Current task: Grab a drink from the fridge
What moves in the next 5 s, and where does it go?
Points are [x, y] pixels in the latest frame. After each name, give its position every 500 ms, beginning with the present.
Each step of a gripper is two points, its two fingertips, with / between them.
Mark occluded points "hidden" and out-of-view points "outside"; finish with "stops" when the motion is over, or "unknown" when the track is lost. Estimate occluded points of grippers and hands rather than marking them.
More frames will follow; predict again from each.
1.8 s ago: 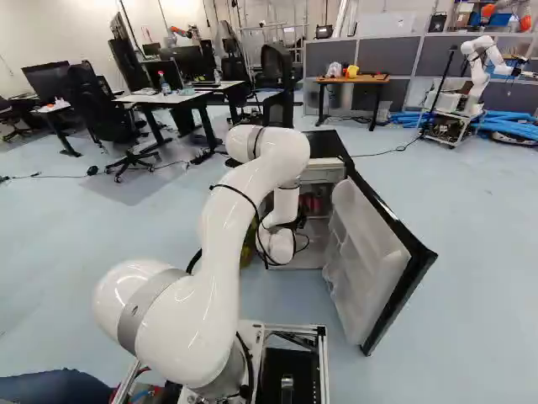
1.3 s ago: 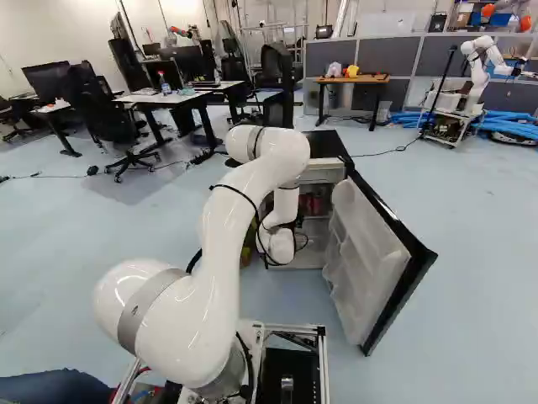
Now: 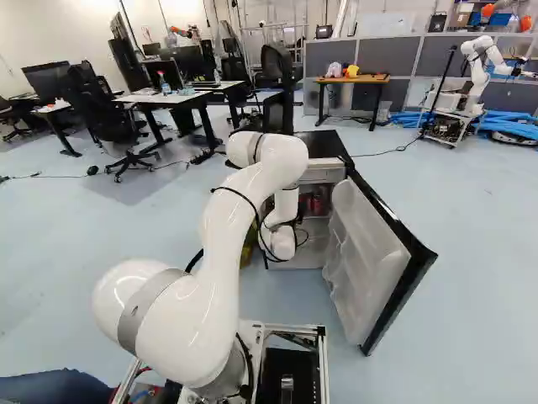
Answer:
robot gripper: [279, 209]/[303, 211] [279, 207]/[302, 209] [281, 207]/[300, 208] [283, 207]/[298, 208] [285, 207]/[297, 208] [284, 210]/[296, 211] [282, 213]/[296, 214] [281, 215]/[295, 217] stops

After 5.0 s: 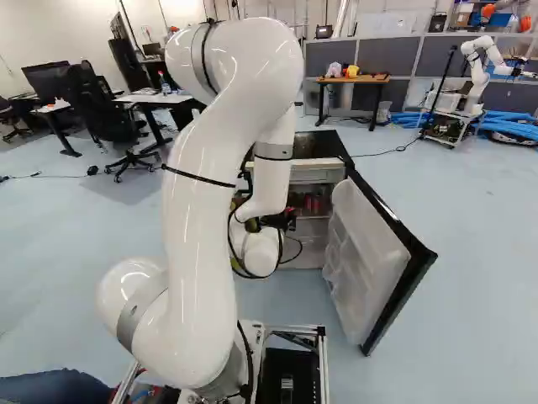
red soda can: [286, 217] [285, 211] [284, 205] [283, 199] [282, 193] [284, 187] [287, 179] [290, 172] [293, 162] [293, 152] [293, 146]
robot gripper: [278, 218]/[295, 219] [276, 212]/[294, 213] [276, 206]/[293, 207] [275, 200]/[292, 201] [274, 194]/[292, 195] [276, 187]/[294, 188] [278, 180]/[297, 181] [281, 171]/[300, 173] [283, 162]/[303, 163] [283, 151]/[304, 153] [282, 146]/[303, 147]

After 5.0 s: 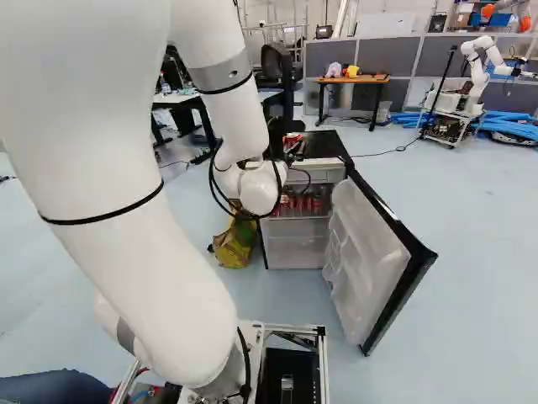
robot gripper: [282, 146]/[303, 147] [282, 144]/[302, 146] [282, 143]/[301, 144] [282, 142]/[299, 143] [282, 141]/[298, 142] [282, 141]/[299, 142] [283, 141]/[299, 142] [283, 141]/[300, 142] [276, 139]/[310, 138] [273, 139]/[310, 139] [270, 144]/[308, 144]

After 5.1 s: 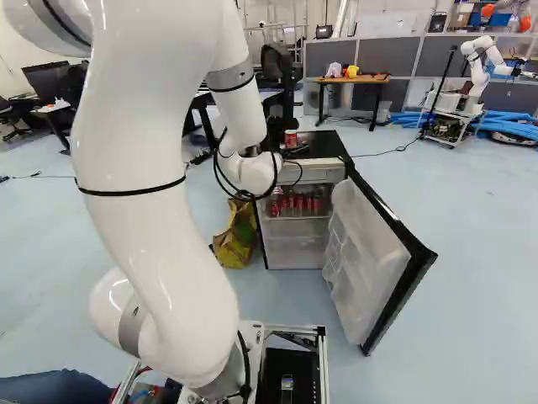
robot gripper: [269, 145]/[308, 146] [278, 149]/[316, 151] [292, 150]/[330, 153] [307, 151]/[344, 156] [327, 157]/[360, 165] [349, 165]/[377, 175] [371, 173]/[393, 185] [381, 183]/[398, 195] [388, 189]/[399, 203] [393, 195]/[401, 209] [400, 200]/[403, 214]

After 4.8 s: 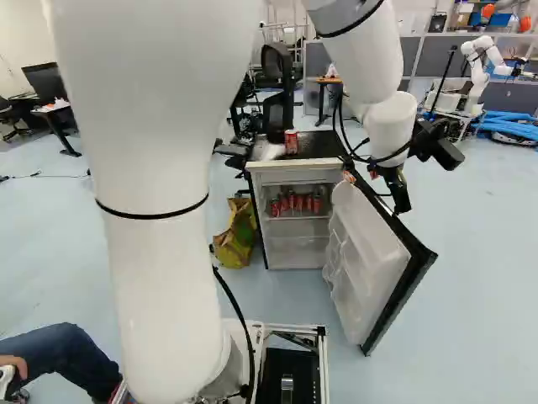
black fridge door with white lining: [376, 260] [376, 260] [376, 260] [376, 260] [376, 260] [376, 260] [376, 260] [372, 261] [356, 263] [344, 263] [327, 261]
robot gripper: [396, 199]/[400, 213] [405, 201]/[406, 215] [423, 201]/[420, 215] [423, 205]/[419, 219] [422, 208]/[418, 223] [421, 212]/[416, 227] [419, 216]/[413, 231] [415, 220]/[409, 236] [409, 226]/[403, 242] [401, 228]/[396, 243] [390, 228]/[387, 242]

